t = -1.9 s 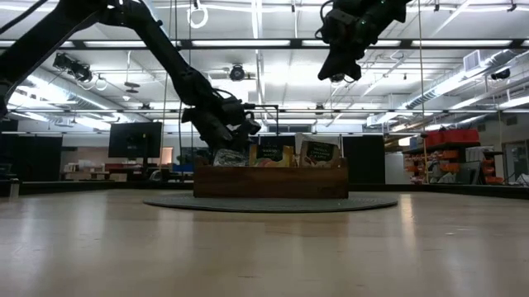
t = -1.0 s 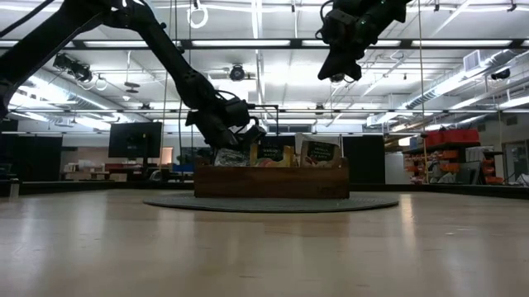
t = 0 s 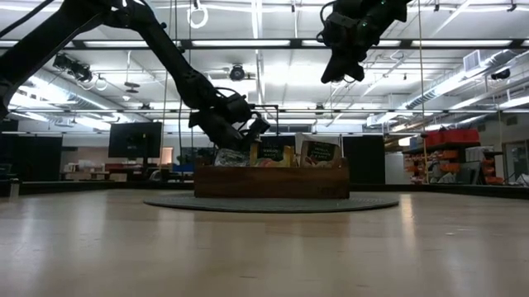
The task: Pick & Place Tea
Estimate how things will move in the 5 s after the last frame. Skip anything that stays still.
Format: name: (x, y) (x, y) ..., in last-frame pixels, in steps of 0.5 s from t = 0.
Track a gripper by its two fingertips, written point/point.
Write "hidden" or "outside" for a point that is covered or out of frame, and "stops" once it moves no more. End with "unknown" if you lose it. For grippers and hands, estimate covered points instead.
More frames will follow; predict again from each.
robot's left gripper: (259, 182)/(268, 173) (271, 153)/(273, 151) (265, 161)/(265, 161) (267, 169)/(267, 169) (267, 167)/(267, 167) (262, 156)/(262, 156) (269, 87)/(270, 87) (256, 48)/(256, 48) stops
robot's right gripper: (322, 81)/(322, 81) (324, 83)/(325, 83) (325, 83)/(325, 83) (328, 85)/(328, 85) (324, 85)/(324, 85) (303, 135)/(303, 135) (296, 168)/(296, 168) (292, 183)/(292, 183) (301, 188)/(301, 188) (291, 184)/(291, 184) (300, 192)/(300, 192)

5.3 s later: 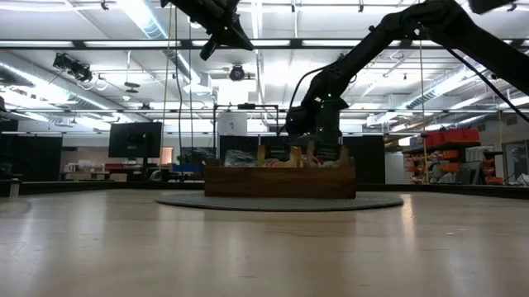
wooden tea box with packets: (280, 180) (293, 181) stops
round grey mat: (279, 200) (293, 200) stops
robot's right gripper: (324, 194)/(324, 194) (332, 181)/(332, 181) (335, 179)/(343, 182) (336, 188)/(347, 193) (330, 186)/(337, 191) (338, 192)/(339, 192) (343, 173)/(343, 173) (367, 173)/(367, 173) (369, 174)/(372, 176) (365, 182)/(382, 190) (359, 188)/(375, 196)

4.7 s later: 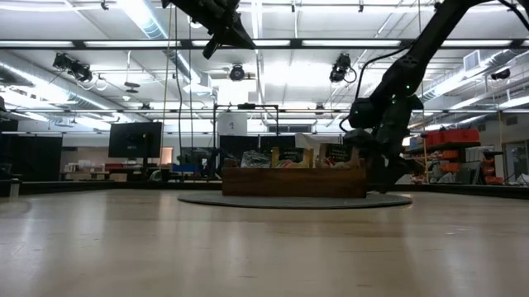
dark green tea packet: hidden hidden hidden hidden (360, 150) (339, 99) (328, 60) (327, 43) (327, 29) (327, 28) (327, 21)
robot's left gripper: (255, 48)/(255, 47) (255, 48)/(255, 47) (254, 47)/(255, 47) (255, 46)/(255, 46) (256, 58)/(263, 42) (259, 53)/(265, 34) (278, 22)/outside (301, 16)/outside (308, 20)/outside (308, 15)/outside (310, 20)/outside
robot's right gripper: (364, 187)/(381, 196) (357, 188)/(371, 195) (367, 192)/(367, 193) (365, 165)/(365, 165) (370, 147)/(370, 147) (354, 90)/(354, 90) (348, 44)/(348, 44) (343, 22)/(343, 22) (347, 12)/(347, 12) (348, 10)/(348, 10) (345, 1)/(345, 1)

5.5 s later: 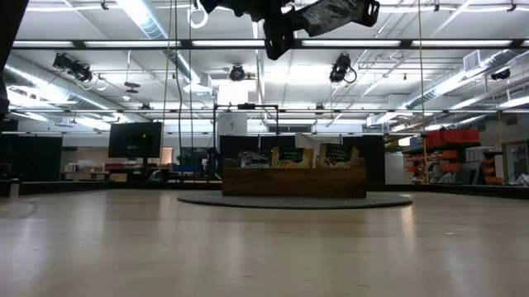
dark green tea packet: (326, 15) hidden hidden hidden hidden hidden hidden (298, 0) (291, 0) (285, 14) (274, 48)
robot's left gripper: (317, 20)/outside (315, 9)/(315, 8) (306, 7)/(306, 7) outside outside outside outside outside outside outside (279, 1)/(279, 1)
robot's right gripper: outside outside outside outside outside outside outside (304, 2)/(304, 2) outside (300, 0)/(300, 0) outside/(316, 8)

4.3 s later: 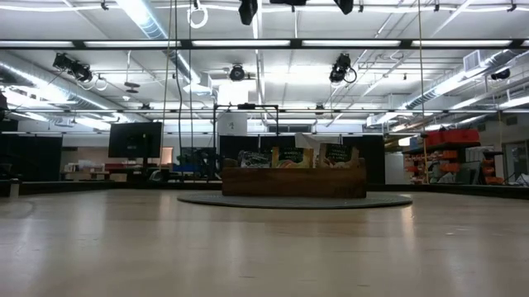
dark green tea packet: (289, 0) (279, 34) (268, 69) (256, 103) (251, 134) (255, 151) (255, 156) (256, 160) stops
robot's left gripper: outside (280, 1)/(280, 1) (271, 36)/(271, 36) (250, 97)/(250, 97) (247, 127)/(247, 127) (250, 149)/(250, 149) (249, 156)/(249, 156) (250, 155)/(251, 153) (252, 136)/(254, 131) (248, 70)/(248, 68) (230, 57)/(230, 57)
robot's right gripper: outside (309, 1)/(310, 9) (320, 1)/(325, 12) (325, 11)/(331, 22) (328, 17)/(334, 27) (331, 21)/(338, 30) (331, 20)/(338, 30) (331, 21)/(338, 31) (331, 22)/(338, 31) (320, 27)/(321, 28) (380, 82)/(380, 82)

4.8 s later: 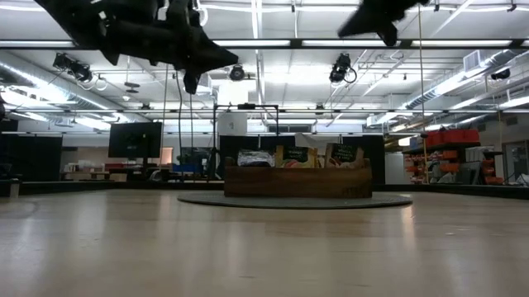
robot's left gripper: (239, 61)/(239, 61) (220, 58)/(220, 58) (196, 57)/(196, 57) (186, 67)/(186, 67) (172, 64)/(172, 64) (153, 58)/(153, 58) (141, 65)/(141, 65) (143, 82)/(143, 82) stops
robot's right gripper: (333, 30)/(333, 30) (372, 54)/(372, 54) (406, 55)/(406, 55) (416, 63)/(416, 63) (419, 83)/(419, 83) (415, 95)/(415, 95) stops

